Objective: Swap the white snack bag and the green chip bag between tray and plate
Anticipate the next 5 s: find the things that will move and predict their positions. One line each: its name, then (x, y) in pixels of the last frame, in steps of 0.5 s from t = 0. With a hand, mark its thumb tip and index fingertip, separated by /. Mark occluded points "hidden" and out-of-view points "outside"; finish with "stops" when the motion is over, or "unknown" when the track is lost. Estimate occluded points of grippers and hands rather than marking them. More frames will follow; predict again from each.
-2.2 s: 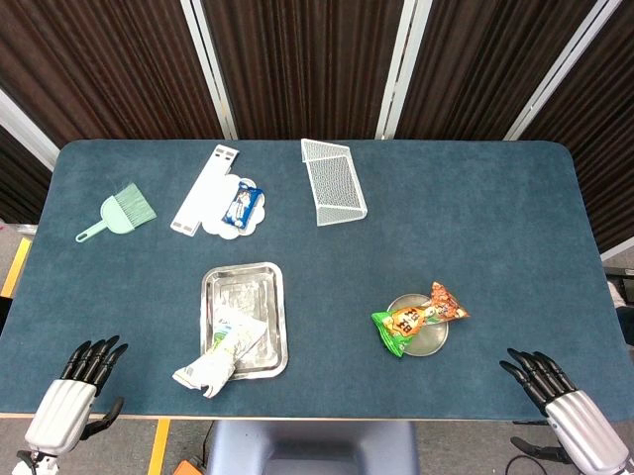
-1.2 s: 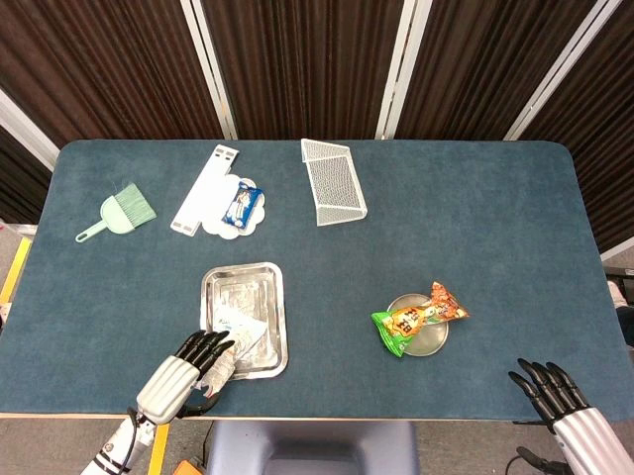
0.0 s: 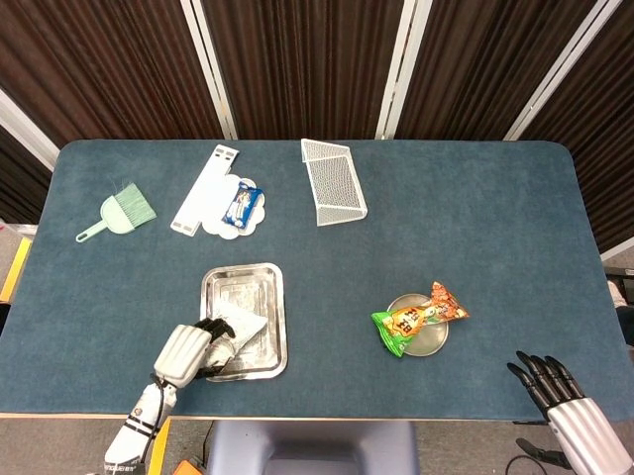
white snack bag: (225, 341) (259, 288) (315, 254) (343, 270) (346, 281) stops
green and orange chip bag: (419, 318) (419, 318) (419, 318) (419, 318) (419, 318) (419, 318) (418, 318) (421, 317) (391, 332) (347, 355) (348, 360)
left robot hand: (223, 368)/(235, 335) (266, 305)/(269, 282) (321, 271)/(326, 247) (355, 283)/(367, 237) (353, 307)/(368, 257) (282, 324)/(296, 273) (206, 325)/(214, 273) (182, 321)/(186, 268) (176, 315)/(179, 263) (168, 310)/(169, 258) (161, 309)/(161, 257)
right robot hand: (516, 440)/(507, 363) (518, 433)/(510, 356) (535, 405)/(538, 329) (535, 403)/(537, 327) (528, 410)/(527, 334) (494, 385)/(484, 313) (440, 348)/(430, 295) (420, 332)/(412, 294) (391, 345)/(379, 310) (356, 360)/(339, 319) (375, 337)/(354, 271)

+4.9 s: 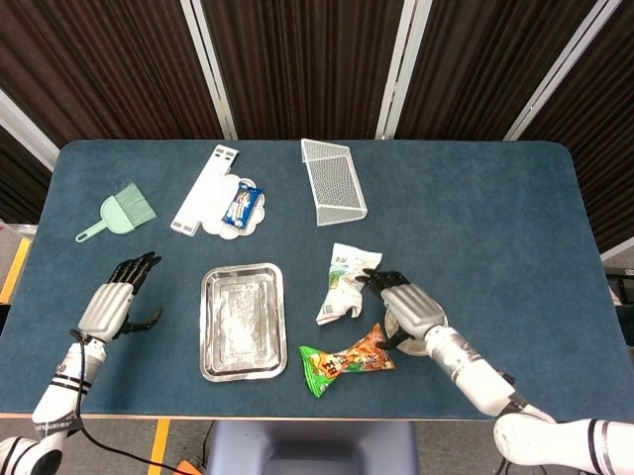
white snack bag: (347, 282) (346, 282) (347, 281) (363, 280) (420, 297) (430, 324) (424, 315) stops
left robot hand: (161, 309)/(161, 257) (160, 310)/(160, 258) (154, 305)/(154, 256) (159, 309)/(161, 258) (168, 317)/(174, 267) (172, 325)/(180, 274) (178, 335)/(187, 285) (244, 386)/(266, 332) (308, 396)/(334, 344) (335, 387)/(358, 345) (333, 376)/(349, 345)
right robot hand: (379, 345)/(358, 278) (358, 306)/(339, 242) (351, 309)/(334, 256) (367, 295)/(358, 256) (426, 315)/(414, 273) (440, 343)/(425, 298) (442, 344)/(425, 277) (516, 370)/(529, 294) (517, 375)/(527, 299) stops

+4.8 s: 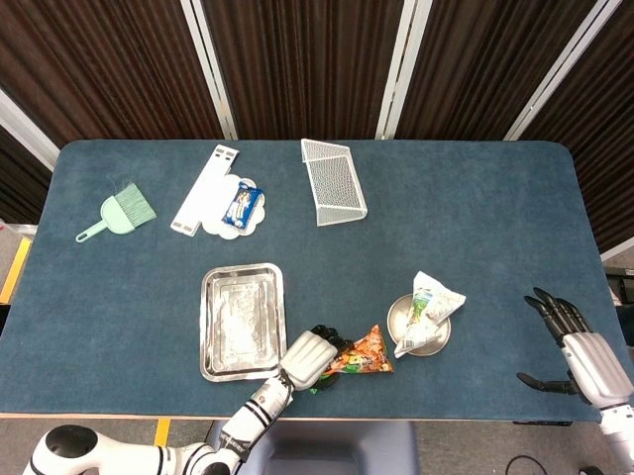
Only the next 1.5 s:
green and orange chip bag: (347, 361) (331, 350) (283, 316) (244, 310)
left robot hand: (336, 379)/(354, 346) (321, 366)/(335, 336) (272, 334)/(286, 300) (236, 324)/(251, 280)
right robot hand: (517, 374)/(524, 297) (516, 374)/(523, 297) (510, 379)/(514, 302) (499, 388)/(497, 312)

